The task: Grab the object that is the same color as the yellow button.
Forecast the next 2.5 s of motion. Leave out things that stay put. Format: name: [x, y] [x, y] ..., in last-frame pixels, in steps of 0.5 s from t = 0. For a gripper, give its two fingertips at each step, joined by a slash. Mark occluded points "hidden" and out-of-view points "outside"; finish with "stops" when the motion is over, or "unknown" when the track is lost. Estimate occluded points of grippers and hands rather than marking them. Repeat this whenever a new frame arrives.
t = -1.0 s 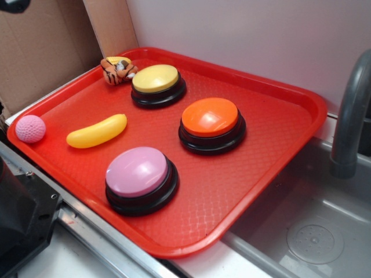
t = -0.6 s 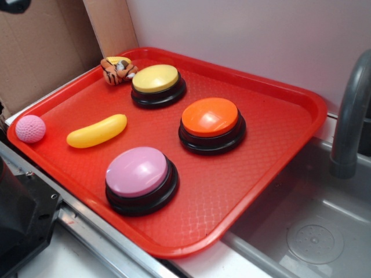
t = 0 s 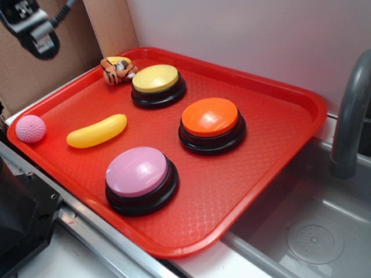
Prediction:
robot's right gripper: [32, 38]/[53, 52] [69, 76]/[85, 93] [90, 101]/[106, 119] [101, 121]/[117, 139] [104, 131]/[119, 147] [101, 135]/[114, 146]

